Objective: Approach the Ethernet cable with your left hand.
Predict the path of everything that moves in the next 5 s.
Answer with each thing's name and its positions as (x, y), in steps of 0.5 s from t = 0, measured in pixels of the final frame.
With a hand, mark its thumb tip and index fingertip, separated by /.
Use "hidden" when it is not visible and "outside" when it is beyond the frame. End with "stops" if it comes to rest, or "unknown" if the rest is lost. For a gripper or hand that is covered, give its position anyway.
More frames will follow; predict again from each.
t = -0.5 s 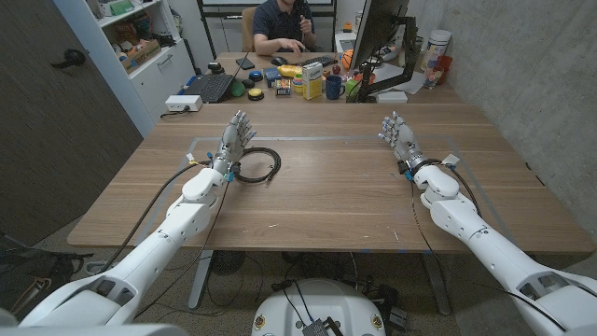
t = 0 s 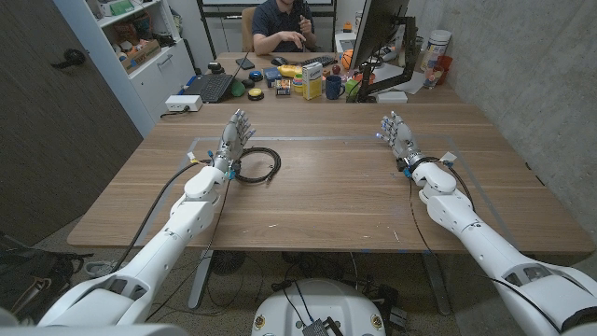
left robot hand: (255, 131)/(244, 112) (239, 123)/(233, 106) (223, 115)/(221, 99) (230, 102)/(223, 85) (243, 89)/(230, 69) (257, 96)/(244, 71) (262, 110)/(249, 84) (264, 122)/(252, 98) (266, 134)/(255, 112) (267, 143)/(258, 124) (266, 144)/(259, 128)
human hand on the left: (305, 39)/(301, 48) (305, 40)/(301, 48) (305, 42)/(301, 49) (305, 42)/(302, 50) (304, 43)/(302, 50) (304, 43)/(302, 50) (303, 42)/(301, 47) (301, 45)/(299, 50) (300, 48)/(298, 54) stops

